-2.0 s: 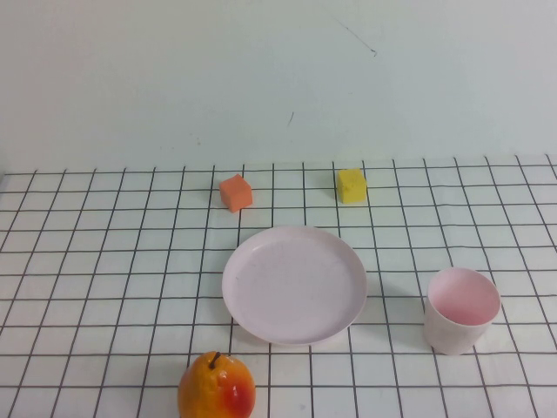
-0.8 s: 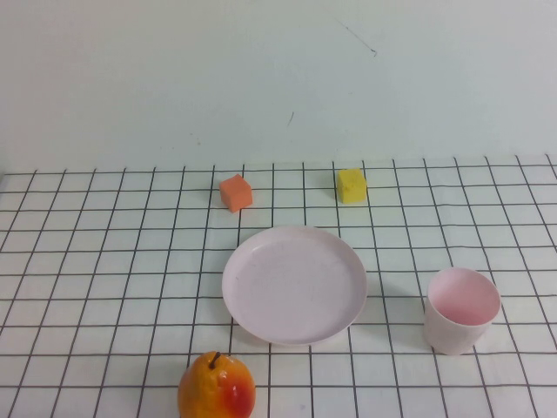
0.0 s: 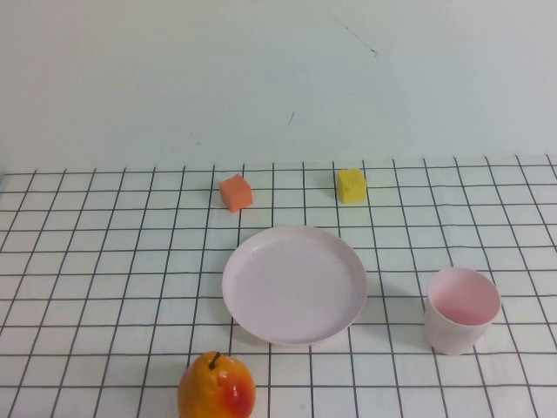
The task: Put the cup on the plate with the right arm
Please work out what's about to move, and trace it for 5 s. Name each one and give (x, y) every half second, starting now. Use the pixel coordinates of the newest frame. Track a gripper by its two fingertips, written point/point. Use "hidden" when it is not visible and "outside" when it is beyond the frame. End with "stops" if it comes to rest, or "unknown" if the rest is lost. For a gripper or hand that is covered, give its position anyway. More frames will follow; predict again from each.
pink cup: (462, 311) (462, 311) (462, 311) (462, 311) (462, 311) (432, 293) (381, 262) (330, 232) (316, 240) (312, 258) (310, 265)
robot's right gripper: outside outside outside outside (473, 289)/(492, 272) (463, 289)/(483, 271) (456, 271)/(458, 270) (345, 190)/(346, 189) (317, 244)/(318, 243) (311, 251)/(322, 238) (325, 111)/(329, 106)

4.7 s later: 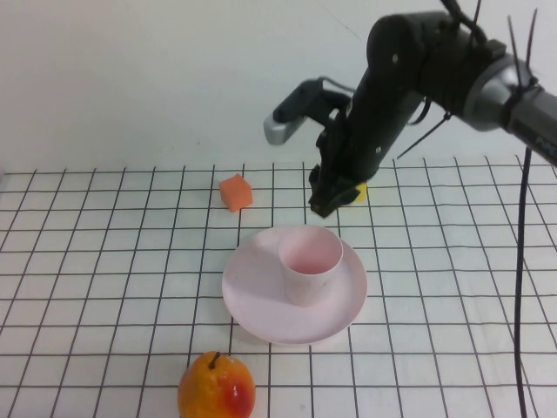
robot's right gripper: (318, 215)/(328, 200) (375, 31)/(376, 31) outside (554, 96)/(554, 96) (507, 139)/(507, 139) outside outside outside outside outside outside

